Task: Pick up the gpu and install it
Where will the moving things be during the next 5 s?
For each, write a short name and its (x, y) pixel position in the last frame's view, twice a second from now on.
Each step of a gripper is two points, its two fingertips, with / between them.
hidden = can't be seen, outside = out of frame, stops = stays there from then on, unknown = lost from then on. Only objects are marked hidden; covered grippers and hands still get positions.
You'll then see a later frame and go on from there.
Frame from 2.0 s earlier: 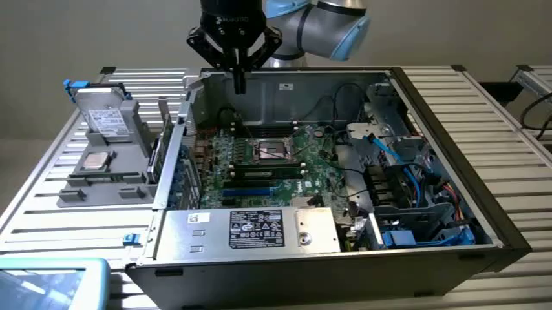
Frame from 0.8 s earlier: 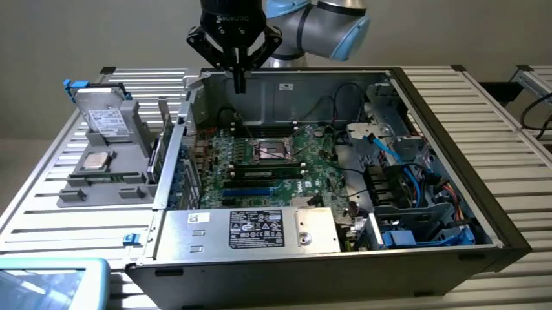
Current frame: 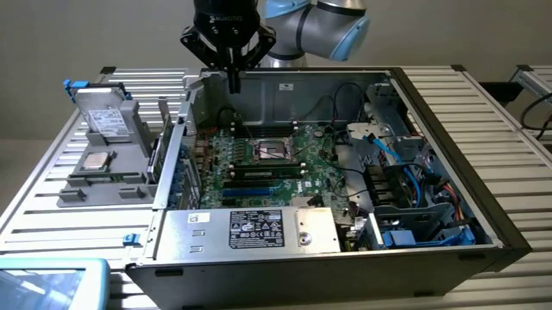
gripper: (236, 88)/(235, 88) (225, 89)/(224, 89) (210, 89)/(209, 89) (198, 89)/(197, 89) (184, 90)/(183, 90) (170, 90)/(169, 90) (157, 90)/(156, 90) (145, 91)/(144, 91) (136, 92)/(135, 92) stops

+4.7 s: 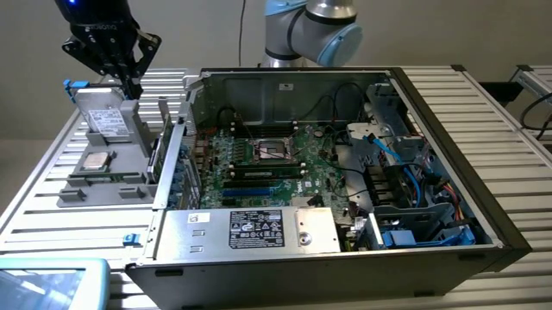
gripper: (136, 94)/(135, 94) (136, 94)/(135, 94) (136, 94)/(135, 94) (136, 95)/(134, 95) (142, 95)/(128, 95) (142, 97)/(124, 97) (141, 100)/(123, 100) (143, 103)/(125, 104) (145, 108)/(127, 108) (149, 112)/(132, 113) (151, 116)/(134, 117)

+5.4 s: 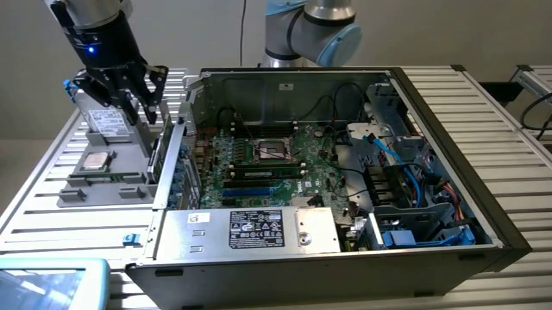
gripper: (152, 119)/(135, 120) (155, 123)/(134, 124) (155, 127)/(135, 128) (157, 130)/(137, 131) (159, 132)/(139, 133) (159, 135)/(139, 135) (159, 138)/(140, 138) (160, 140)/(140, 140) (161, 142)/(142, 142) stops

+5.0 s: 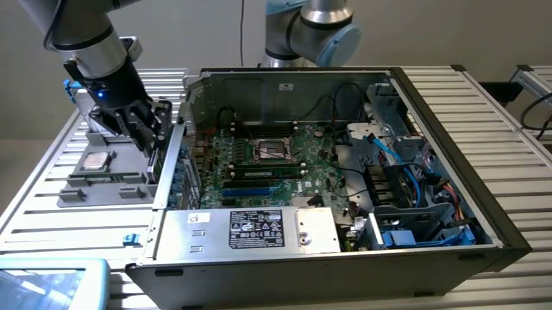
gripper: (162, 146)/(144, 146) (163, 148)/(145, 148) (165, 149)/(147, 149) (166, 150)/(149, 150) (167, 151)/(150, 151) (167, 152)/(149, 152) (167, 153)/(149, 153) stops

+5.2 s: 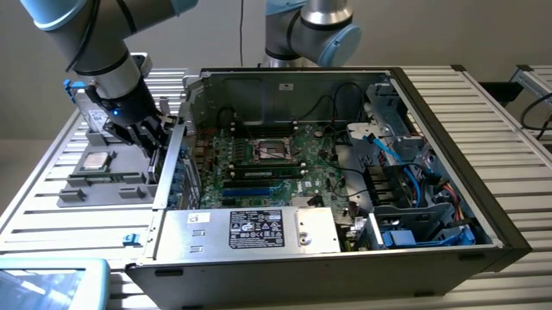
gripper: (167, 154)/(154, 153) (168, 154)/(155, 154) (167, 154)/(154, 154) (165, 154)/(155, 154) (161, 154)/(151, 153) (158, 147)/(148, 147) (156, 143)/(146, 143) (156, 144)/(145, 143) (157, 144)/(143, 143) (159, 146)/(142, 146) (160, 149)/(143, 149)

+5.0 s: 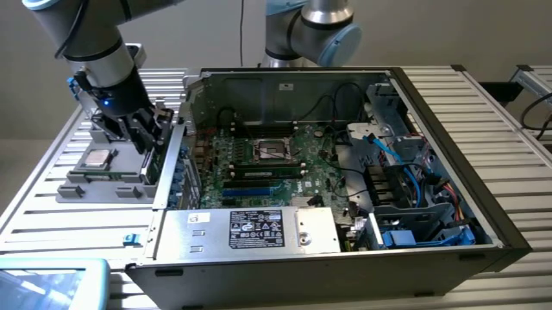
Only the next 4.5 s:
graphics card: (155, 150) (155, 150) (155, 150) (155, 150) (155, 150) (155, 150) (156, 150) (155, 149) (152, 141) (148, 136)
gripper: (160, 149)/(143, 149) (161, 152)/(144, 151) (163, 153)/(146, 152) (164, 154)/(148, 153) (165, 155)/(148, 154) (163, 155)/(151, 155) (162, 155)/(152, 155) (161, 155)/(152, 155) (157, 148)/(148, 147) (153, 139)/(144, 139)

